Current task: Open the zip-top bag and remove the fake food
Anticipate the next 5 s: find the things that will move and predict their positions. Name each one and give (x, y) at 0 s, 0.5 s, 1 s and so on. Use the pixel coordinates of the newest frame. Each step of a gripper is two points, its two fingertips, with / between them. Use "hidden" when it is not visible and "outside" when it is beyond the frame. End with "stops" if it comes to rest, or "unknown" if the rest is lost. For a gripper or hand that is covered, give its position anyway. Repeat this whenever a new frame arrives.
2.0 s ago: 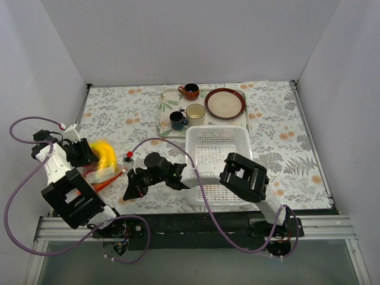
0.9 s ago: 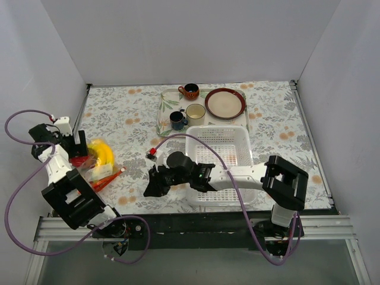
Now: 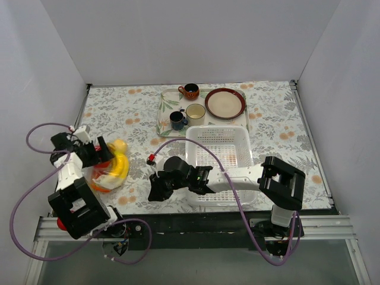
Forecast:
clear zip-top bag: (110, 167) (127, 158) stops
red apple: (67, 223) (68, 221) (68, 221) (68, 221) (69, 221) (70, 221) hidden (77, 213) (73, 164) (151, 121) (191, 145)
yellow banana bunch: (118, 168) (136, 159) stops
red bell pepper: (102, 159) (124, 149) stops
red-orange mango: (99, 173) (119, 163) stops
yellow lemon: (119, 147) (145, 141) stops
robot's left gripper: (95, 161)/(113, 156) (114, 136)/(131, 134) (68, 134)/(92, 133) (43, 194)/(67, 189) (55, 218)/(81, 210) (54, 227)/(79, 218) (60, 227)/(83, 219) (69, 217)/(86, 213) (62, 156)/(79, 155) (150, 125)/(163, 130) (186, 135)/(200, 147)
robot's right gripper: (148, 199)/(150, 197) (146, 193)/(149, 189) (147, 190)/(155, 181) (152, 187)/(162, 176) (157, 189)/(167, 177) (157, 187)/(169, 174) (158, 185)/(169, 173) (158, 184)/(169, 172) (161, 177)/(173, 166) (218, 134)/(235, 130) (208, 149)/(230, 143)

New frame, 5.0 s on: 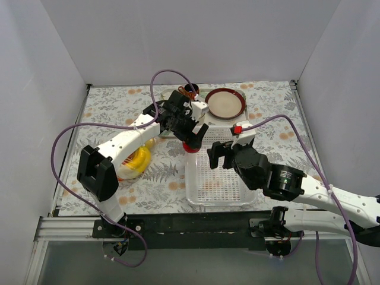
clear zip-top bag: (128, 157) (128, 157) (128, 157) (128, 157) (128, 157) (128, 157) (124, 158) (117, 161) (113, 166) (108, 170) (107, 169)
red apple: (192, 145) hidden hidden hidden (223, 152) (223, 148) hidden hidden hidden (211, 155) (211, 155)
yellow banana bunch: (138, 157) (138, 157) (138, 157) (138, 157) (138, 157) (138, 157) (132, 156) (125, 158) (122, 160) (118, 163) (113, 162)
red bell pepper: (125, 147) (125, 147) (125, 147) (125, 147) (125, 147) (125, 146) (117, 151) (109, 158) (105, 164) (102, 170) (102, 169)
red-orange mango: (121, 162) (121, 162) (121, 162) (121, 162) (121, 162) hidden (118, 175) (117, 177) (117, 182) (116, 186) (118, 183)
yellow lemon: (147, 140) (147, 140) (147, 140) (147, 140) (146, 140) (145, 140) (133, 140) (118, 143) (110, 147) (102, 152) (97, 153)
robot's left gripper: (186, 135)/(200, 147) (150, 109)/(168, 118) (120, 127)/(133, 130) (112, 133)/(112, 133) (97, 100)/(111, 102) (133, 123)/(142, 125) (122, 139)/(131, 141) (104, 159)/(115, 161) (95, 156)/(105, 153) (91, 162)/(102, 159) (90, 164)/(101, 159)
robot's right gripper: (208, 149)/(230, 143) (200, 151)/(222, 143) (186, 162)/(206, 152) (144, 178)/(160, 165) (120, 185)/(129, 176) (107, 186)/(116, 178) (123, 171)/(138, 167) (137, 156)/(154, 154) (132, 182)/(146, 173) (128, 190)/(141, 182) (122, 175)/(135, 169)

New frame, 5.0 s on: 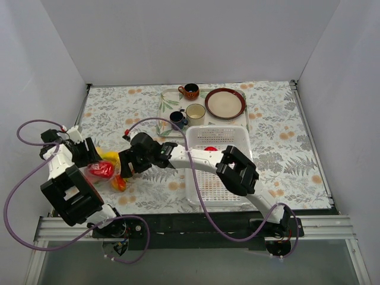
clear zip-top bag: (107, 169) (137, 154) (132, 154) (130, 155) (128, 156) (131, 156) (134, 150) (135, 152) (134, 151) stops
red apple: (211, 155) (210, 156) (210, 157) (210, 157) (210, 157) hidden hidden hidden (214, 156) hidden (230, 151)
yellow banana bunch: (113, 162) (139, 146) (135, 145) (134, 146) (134, 147) (147, 151) (159, 149) (175, 146) (203, 136) (230, 178) (227, 177)
red bell pepper: (102, 169) (135, 154) (125, 153) (123, 154) (123, 154) (133, 158) (162, 168) (178, 179) (178, 179) (178, 179) hidden
red-orange mango: (118, 183) (151, 159) (144, 159) (142, 160) (142, 161) (150, 168) hidden hidden (180, 151) stops
pink peach: (92, 175) (125, 167) (119, 166) (118, 166) (119, 167) (121, 166) (133, 146) (136, 146) (133, 145) (135, 141) (135, 141)
yellow lemon: (97, 153) (119, 153) (112, 149) (111, 149) (112, 149) (116, 147) (119, 142) (119, 147) (117, 147) (119, 142) (119, 142)
robot's left gripper: (90, 164)/(101, 159) (116, 156)/(125, 152) (108, 156)/(114, 153) (107, 159)/(114, 157) (109, 159)/(115, 157) (108, 151)/(109, 151) (109, 143)/(109, 143) (113, 158)/(114, 158) (112, 160)/(112, 160) (112, 153)/(113, 153) (112, 153)/(113, 153)
robot's right gripper: (122, 175)/(135, 169) (151, 137)/(165, 132) (160, 154)/(174, 148) (150, 150)/(163, 145) (141, 155)/(152, 150) (156, 158)/(161, 155) (173, 158)/(178, 155) (185, 154)/(190, 151) (220, 152)/(227, 150) (209, 152)/(233, 147) (155, 183)/(172, 170)

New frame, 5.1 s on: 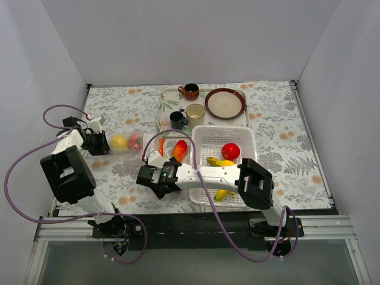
clear zip-top bag: (137, 150) (137, 151) (137, 152) (137, 153) (137, 153) (136, 154) (135, 156) (136, 158) (137, 159) (138, 159) (140, 154)
red apple: (230, 151) (232, 151) (234, 151) hidden (234, 151) (234, 151) hidden hidden (241, 152) (242, 151) hidden
red bell pepper: hidden hidden (176, 179) (175, 163) (200, 143) (215, 144) hidden hidden hidden hidden hidden
pink peach: (135, 141) (136, 143) (136, 144) (136, 145) (136, 145) (135, 147) (134, 148) (133, 149) (133, 150) (133, 151) (136, 147)
yellow lemon: (119, 142) (119, 144) (119, 146) (119, 147) (119, 147) (118, 148) (118, 149) (118, 151) (118, 152) (118, 153) (120, 147)
white plastic basket: (224, 166) (228, 166) (229, 166) (230, 166) stops
robot's left gripper: (112, 153)/(113, 153) (114, 157)/(115, 157) (114, 158)/(115, 158) (114, 157)/(115, 157) (114, 159)/(115, 159) (112, 160)/(112, 160) (111, 161)/(111, 161) (111, 164)/(112, 164) (111, 166)/(112, 167) (110, 166)/(111, 166) (109, 154)/(109, 154)
robot's right gripper: (165, 189)/(181, 176) (170, 188)/(188, 177) (167, 178)/(186, 170) (167, 175)/(180, 168) (200, 132)/(218, 129) (208, 132)/(229, 127) (177, 141)/(197, 134) (165, 149)/(184, 145) (173, 151)/(192, 148) (176, 156)/(187, 154) (195, 138)/(209, 137)

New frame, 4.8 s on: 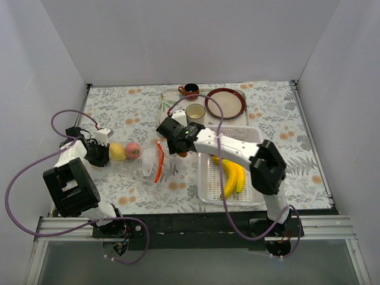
clear zip-top bag: (137, 159) (144, 148) (145, 147) (145, 158) (145, 159) (141, 153) (141, 150) (141, 153) (135, 158) stops
red apple: hidden hidden hidden (244, 145) (244, 145) (243, 145) (239, 145) stops
yellow banana bunch: (232, 176) (232, 176) (232, 176) (232, 176) (232, 176) (230, 176) (226, 177) stops
red-orange mango: (182, 147) hidden hidden hidden hidden hidden (236, 157) stops
pink peach: (132, 151) (141, 143) (143, 144) (142, 149) (145, 148) (146, 144) (151, 146) (153, 149) (146, 156) stops
yellow lemon: (117, 152) (124, 141) (126, 139) (126, 148) (129, 147) (131, 139) (136, 140) (138, 142) (136, 143) stops
white plastic basket: (233, 166) (233, 166) (233, 166) (233, 166) (233, 166) (232, 166) (227, 165) stops
robot's left gripper: (110, 164)/(110, 164) (116, 151)/(116, 151) (115, 144)/(117, 144) (114, 150)/(119, 152) (106, 165)/(123, 168) (118, 153)/(118, 153) (118, 148)/(119, 149) (115, 156)/(116, 156) (109, 162)/(110, 163) (98, 160)/(114, 169) (92, 134)/(110, 145)
robot's right gripper: (176, 148)/(188, 145) (223, 157)/(241, 157) (214, 152)/(236, 152) (204, 154)/(226, 152) (183, 148)/(204, 143) (185, 161)/(205, 155) (180, 168)/(199, 162) (177, 169)/(196, 162) (184, 160)/(204, 153) (165, 171)/(182, 160) (161, 172)/(177, 161)

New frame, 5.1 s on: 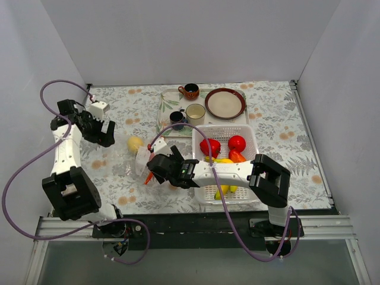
clear zip-top bag: (134, 159) (133, 157) (133, 157) (135, 158) (138, 162) (141, 163) (143, 164) (145, 165) (146, 166) (145, 165) (144, 163)
red-orange mango: (237, 159) (237, 159) (237, 159) (237, 160) (239, 162) (238, 161) (237, 160) hidden (241, 169) (241, 163) hidden
pink peach: (147, 157) (146, 154) (145, 153) (146, 156) (149, 166) (151, 166) (159, 154) (188, 133) hidden (227, 150) (227, 150)
yellow lemon: (135, 144) (135, 142) (134, 140) (136, 142) (138, 148) hidden (146, 150) stops
robot's left gripper: (97, 135)/(115, 142) (107, 143)/(124, 144) (106, 144)/(125, 147) (107, 145)/(125, 149) (117, 149)/(133, 157) (120, 152)/(135, 161) (120, 152)/(136, 160) (120, 151)/(136, 159) (121, 151)/(138, 158) (121, 149)/(137, 155) (120, 148)/(137, 155)
robot's right gripper: (161, 171)/(176, 161) (160, 169)/(175, 159) (152, 166)/(166, 156) (151, 161)/(166, 149) (142, 168)/(156, 154) (143, 172)/(155, 159) (155, 162)/(165, 153) (209, 145)/(224, 142) (196, 145)/(217, 137) (167, 169)/(167, 169) (149, 163)/(158, 156)

